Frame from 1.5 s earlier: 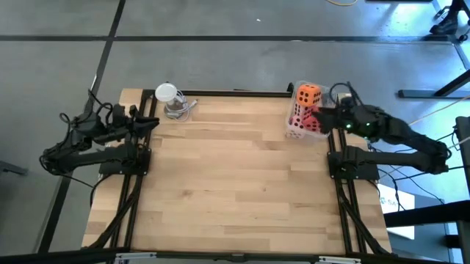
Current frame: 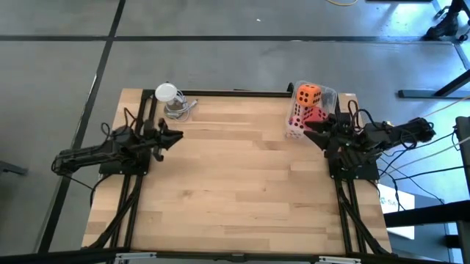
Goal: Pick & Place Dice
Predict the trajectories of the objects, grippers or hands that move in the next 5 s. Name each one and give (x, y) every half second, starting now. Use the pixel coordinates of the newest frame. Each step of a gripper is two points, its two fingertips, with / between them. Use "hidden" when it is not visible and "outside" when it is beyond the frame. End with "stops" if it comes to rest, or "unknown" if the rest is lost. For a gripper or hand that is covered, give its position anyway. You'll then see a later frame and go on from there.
robot's right gripper: (304, 132)/(305, 123) (304, 139)/(304, 128) (302, 129)/(305, 117) (292, 147)/(294, 132) (301, 150)/(300, 136) (308, 160)/(303, 146) (296, 161)/(294, 149) stops

